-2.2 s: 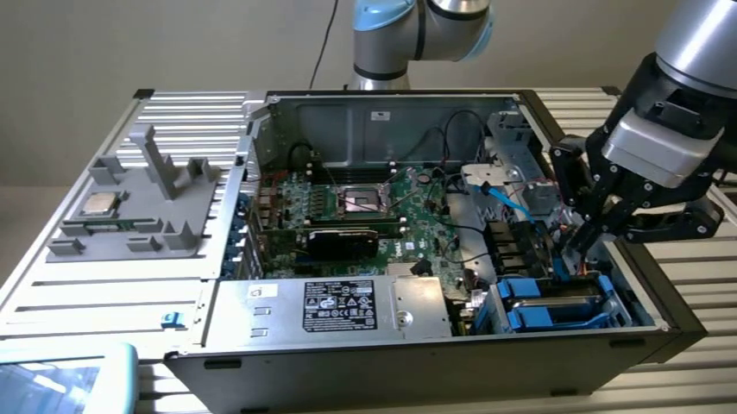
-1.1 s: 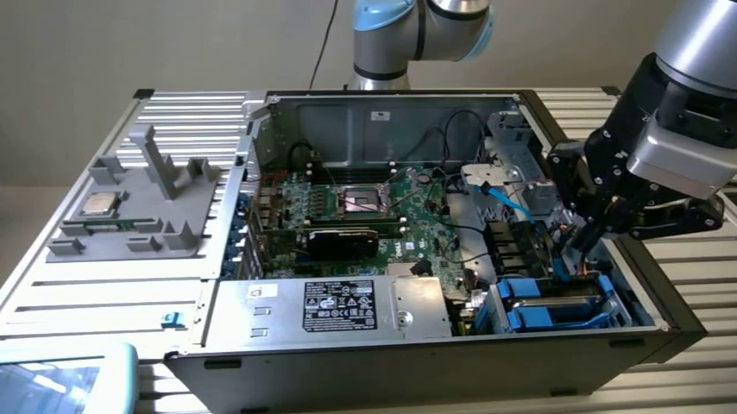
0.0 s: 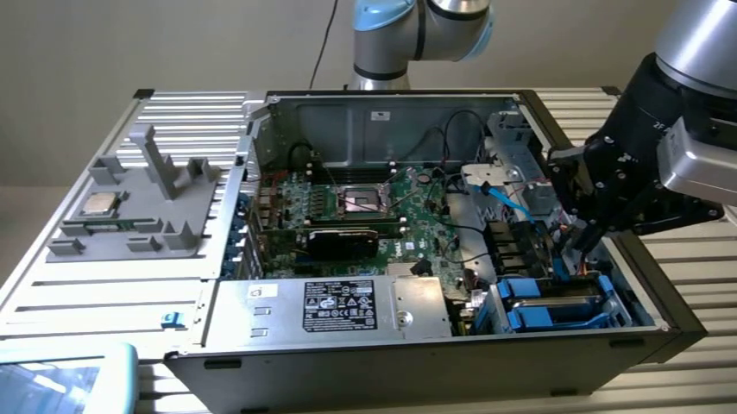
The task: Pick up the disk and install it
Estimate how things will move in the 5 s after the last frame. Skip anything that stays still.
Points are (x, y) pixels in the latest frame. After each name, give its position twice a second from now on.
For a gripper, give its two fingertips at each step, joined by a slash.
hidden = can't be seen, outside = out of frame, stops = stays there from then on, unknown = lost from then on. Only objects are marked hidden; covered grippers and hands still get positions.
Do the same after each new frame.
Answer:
gripper: (581, 241)/(582, 241) (581, 241)/(582, 241) (581, 241)/(581, 241) (580, 241)/(581, 241) (580, 241)/(581, 241) (579, 241)/(580, 241) (578, 241)/(579, 241) (577, 242)/(577, 242) (569, 249)/(569, 249) (567, 258)/(567, 258) (567, 265)/(568, 265)

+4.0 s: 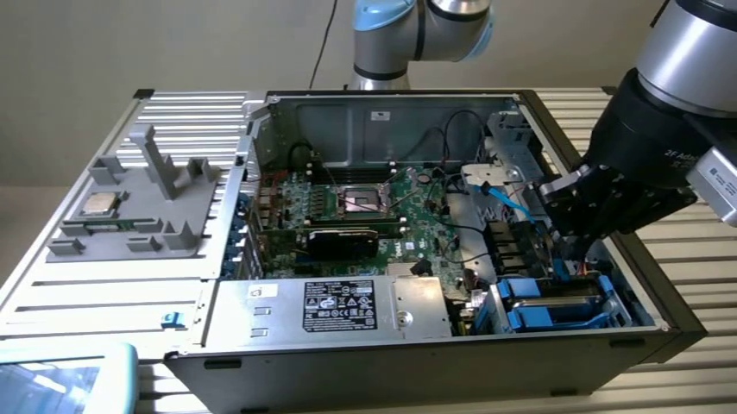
gripper: (569, 249)/(569, 249) (567, 258)/(567, 258) (567, 265)/(568, 265) (565, 269)/(565, 269) (563, 272)/(563, 272) (562, 274)/(563, 274) (573, 266)/(574, 266) (584, 265)/(585, 265) (581, 269)/(581, 269) stops

